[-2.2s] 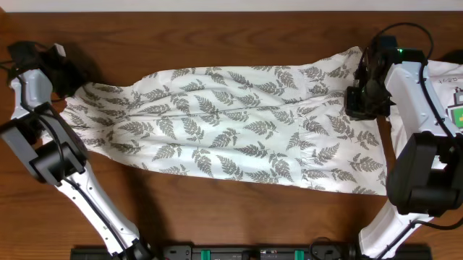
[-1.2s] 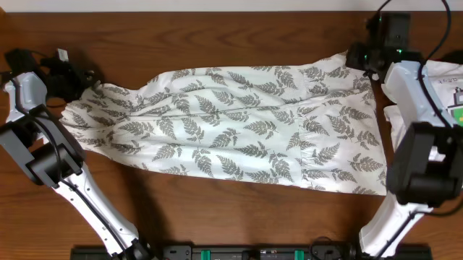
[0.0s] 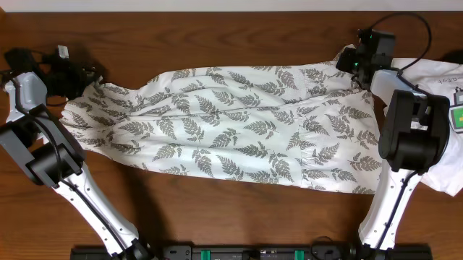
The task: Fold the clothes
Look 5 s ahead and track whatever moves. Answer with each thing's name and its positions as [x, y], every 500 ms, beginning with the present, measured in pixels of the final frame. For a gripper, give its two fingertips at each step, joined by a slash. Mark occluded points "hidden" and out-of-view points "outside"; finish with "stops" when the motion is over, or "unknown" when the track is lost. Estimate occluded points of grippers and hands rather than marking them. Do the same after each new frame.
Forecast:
white fern-print dress: [242, 124] [242, 126] [242, 129] [242, 135] [243, 142] [244, 147] [245, 150] stops
robot's left gripper: [99, 73]/[100, 71] [90, 75]/[91, 74] [87, 76]/[87, 76] [88, 93]/[89, 92] [81, 108]/[81, 107] [79, 120]/[79, 119] [81, 132]/[81, 132] [80, 134]/[80, 134] [80, 134]/[80, 134] [80, 134]/[80, 134] [76, 133]/[76, 133]
robot's right gripper: [342, 56]/[342, 56] [355, 64]/[355, 64] [361, 77]/[361, 77] [365, 105]/[365, 105] [376, 123]/[376, 123] [382, 140]/[383, 141] [385, 164]/[386, 165] [378, 155]/[390, 163] [376, 145]/[389, 154] [370, 153]/[379, 160] [373, 157]/[373, 157]

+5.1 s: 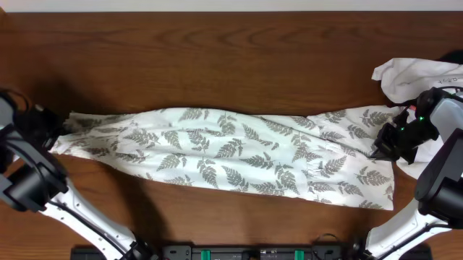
robot's left gripper: [72, 135]/[72, 134] [59, 141]/[60, 141] [61, 140]/[62, 139] [52, 117]/[54, 112] [65, 139]/[76, 124] [52, 148]/[64, 132] [63, 146]/[75, 131] [74, 138]/[75, 137] [66, 98]/[66, 98] [59, 81]/[59, 81] [54, 81]/[66, 71]
robot's right gripper: [373, 157]/[373, 157] [381, 158]/[381, 158] stops

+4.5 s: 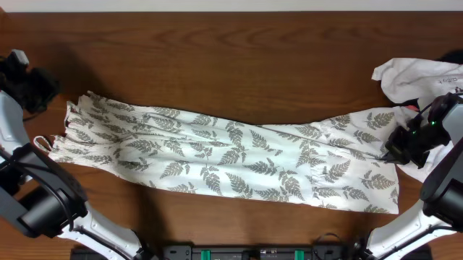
white fern-print dress: [240, 155] [240, 155] [240, 155] [240, 155] [239, 155] [240, 155] [240, 155] [241, 155] [242, 157] [245, 160] [248, 164]
robot's left gripper: [59, 81]/[59, 81] [54, 81]/[66, 71] [79, 97]/[90, 88] [90, 97]/[91, 97] [62, 93]/[62, 92] [48, 110]/[49, 108] [66, 98]/[78, 85] [97, 103]/[98, 102] [77, 113]/[77, 113] [68, 141]/[69, 140] [69, 150]/[69, 150]
robot's right gripper: [383, 160]/[383, 160] [384, 160]/[384, 160] [383, 160]/[383, 160] [383, 160]/[383, 160] [383, 160]/[383, 160] [383, 161]/[383, 161] [383, 161]/[383, 161] [384, 161]/[384, 161] [384, 161]/[384, 161] [384, 162]/[384, 162] [392, 168]/[392, 168]

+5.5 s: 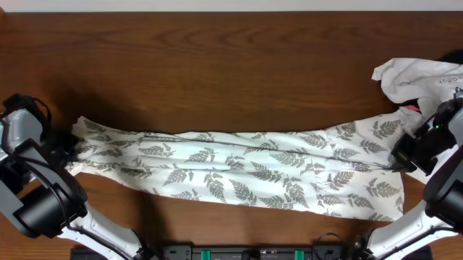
white fern-print dress: [251, 168] [251, 171] [251, 171] [251, 171] [251, 171] [251, 171] [251, 171] [249, 157] [245, 146] [240, 140] [239, 139]
robot's left gripper: [70, 161]/[71, 161] [61, 168]/[71, 156] [48, 150]/[62, 133] [69, 107]/[83, 95] [151, 116]/[161, 114] [171, 141]/[183, 139] [170, 153]/[182, 150] [160, 127]/[174, 123] [153, 117]/[166, 112] [143, 109]/[156, 103] [136, 114]/[155, 106]
robot's right gripper: [392, 170]/[392, 170] [391, 175]/[391, 175] [388, 173]/[388, 173] [387, 161]/[390, 164] [389, 144]/[392, 147] [367, 159]/[370, 161] [360, 174]/[363, 176] [362, 150]/[365, 153] [348, 129]/[351, 131] [338, 117]/[342, 120] [314, 115]/[330, 107]

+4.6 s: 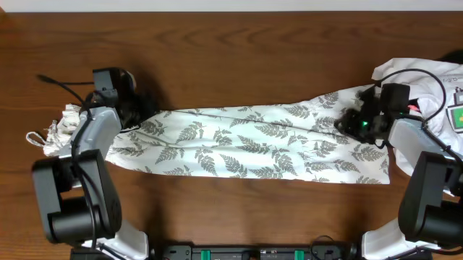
robot's left gripper: [144, 109]/[158, 102] [136, 118]/[156, 109] [137, 120]/[156, 111] stops
robot's right gripper: [335, 125]/[340, 127] [305, 122]/[323, 108] [305, 139]/[321, 119] [305, 147]/[316, 133] [308, 142]/[313, 135] [308, 143]/[315, 135] [317, 138]/[317, 138] [301, 150]/[301, 150] [305, 164]/[309, 160] [294, 147]/[305, 136] [274, 144]/[284, 126]

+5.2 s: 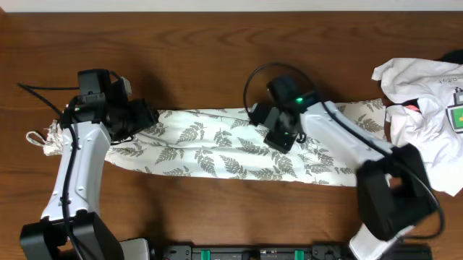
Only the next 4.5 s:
white fern-print dress: [235, 143] [235, 143] [230, 147] [227, 149] stops
robot's left gripper: [137, 122]/[157, 113] [137, 122]/[157, 113] [137, 122]/[157, 113] [137, 122]/[157, 113] [137, 122]/[157, 113] [173, 117]/[194, 114] [220, 113]/[241, 118] [226, 142]/[246, 146] [202, 154]/[223, 153] [203, 119]/[220, 120]
robot's right gripper: [271, 147]/[279, 132] [271, 144]/[271, 144] [253, 165]/[253, 164] [258, 169]/[259, 166] [258, 146]/[261, 140] [305, 131]/[308, 131] [325, 152]/[329, 153] [328, 158]/[332, 158] stops

